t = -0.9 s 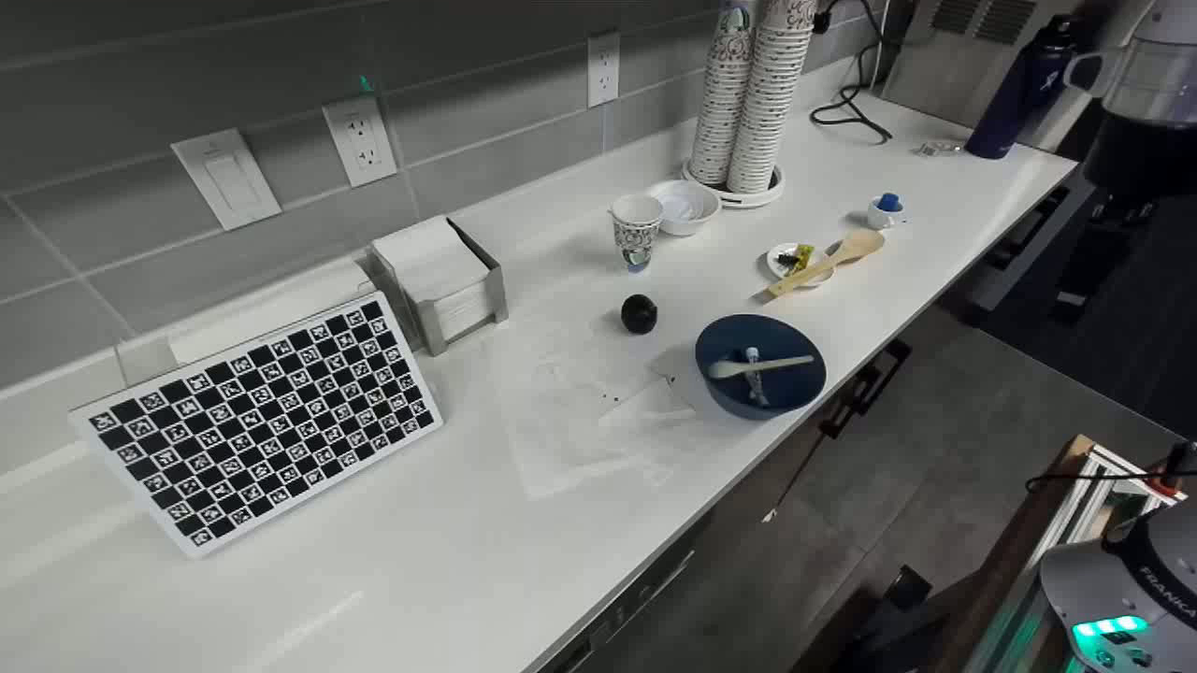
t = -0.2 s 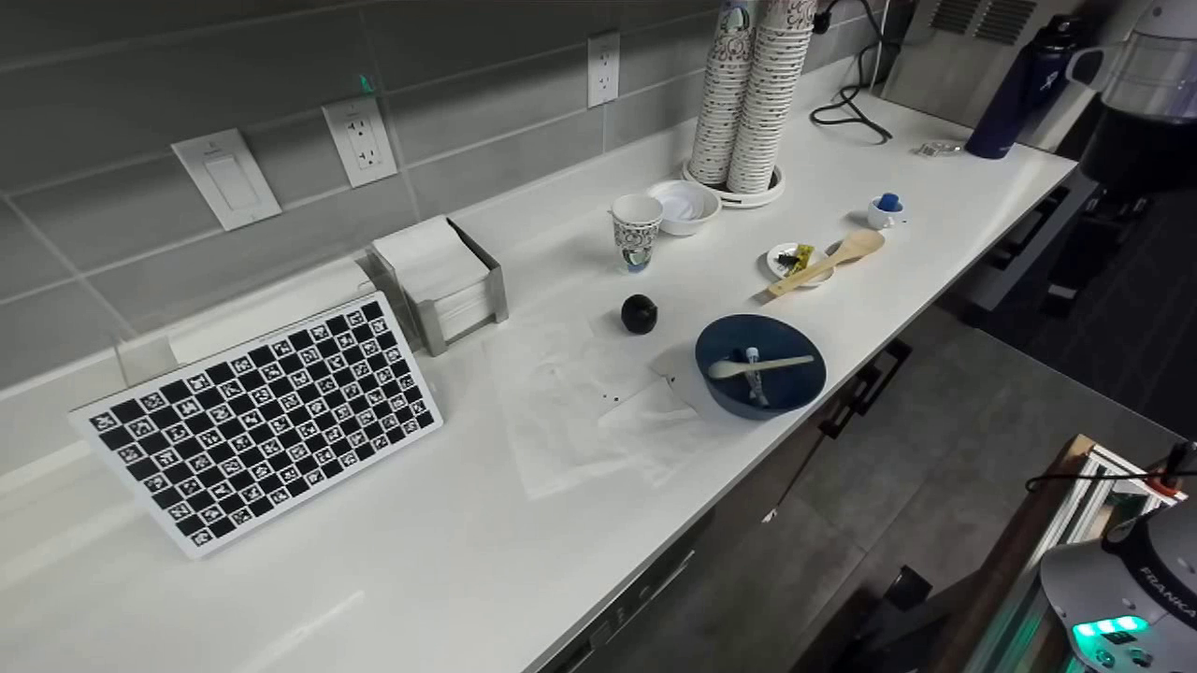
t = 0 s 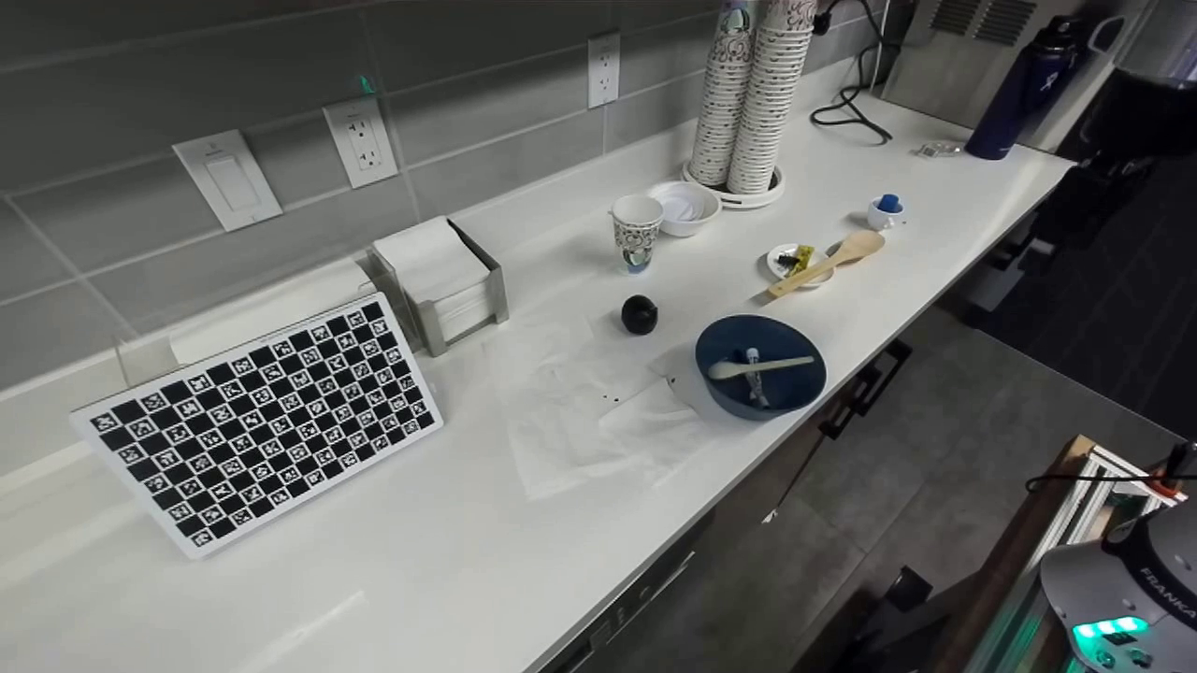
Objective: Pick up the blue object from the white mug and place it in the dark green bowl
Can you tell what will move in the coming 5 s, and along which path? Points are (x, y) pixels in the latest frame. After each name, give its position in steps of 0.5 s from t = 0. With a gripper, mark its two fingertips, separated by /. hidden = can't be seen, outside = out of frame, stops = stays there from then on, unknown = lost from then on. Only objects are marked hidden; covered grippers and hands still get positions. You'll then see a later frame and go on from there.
gripper: (1073, 244)/(1030, 268) (1075, 169)/(1025, 162) (1066, 163)/(1015, 157) (1056, 157)/(1005, 151) (1000, 152)/(954, 152) (979, 167)/(936, 168) (959, 172)/(919, 177) (925, 188)/(888, 193) (907, 192)/(879, 197) stops

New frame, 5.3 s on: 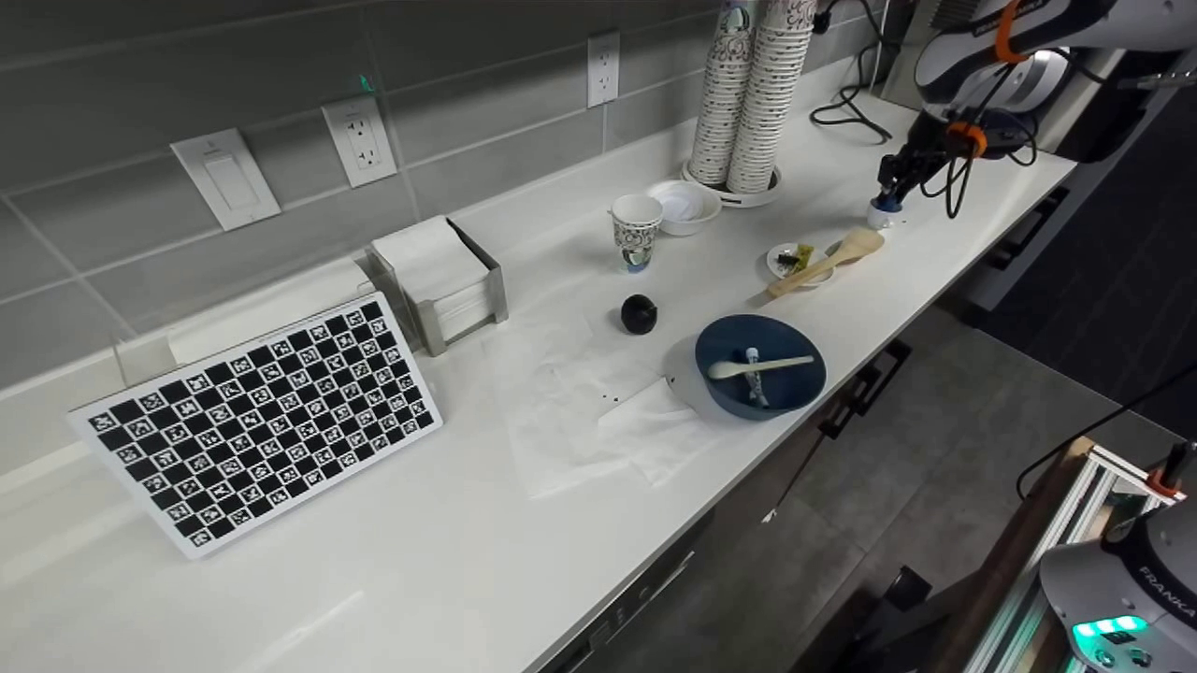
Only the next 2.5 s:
blue cylinder block: (885, 207) (887, 200) (898, 178) (842, 202) (809, 271) (809, 299)
gripper: (897, 201)/(883, 202) (900, 191)/(887, 193) (915, 165)/(904, 166) (862, 188)/(856, 187) (813, 260)/(815, 260) (826, 289)/(835, 289)

